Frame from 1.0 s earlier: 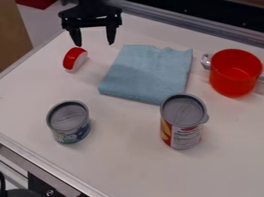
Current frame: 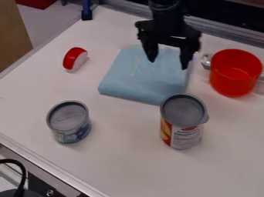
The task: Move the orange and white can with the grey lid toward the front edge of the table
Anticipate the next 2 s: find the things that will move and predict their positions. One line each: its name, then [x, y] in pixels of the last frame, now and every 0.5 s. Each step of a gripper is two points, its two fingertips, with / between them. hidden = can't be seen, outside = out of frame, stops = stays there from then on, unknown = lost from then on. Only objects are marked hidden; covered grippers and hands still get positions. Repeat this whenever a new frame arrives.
orange and white can with grey lid: [183, 121] [183, 121] [182, 122] [160, 139] [137, 155]
black robot gripper: [152, 62]/[184, 69] [184, 77]/[215, 92] [182, 100]/[210, 118] [162, 116]/[188, 137] [141, 132]/[166, 156]

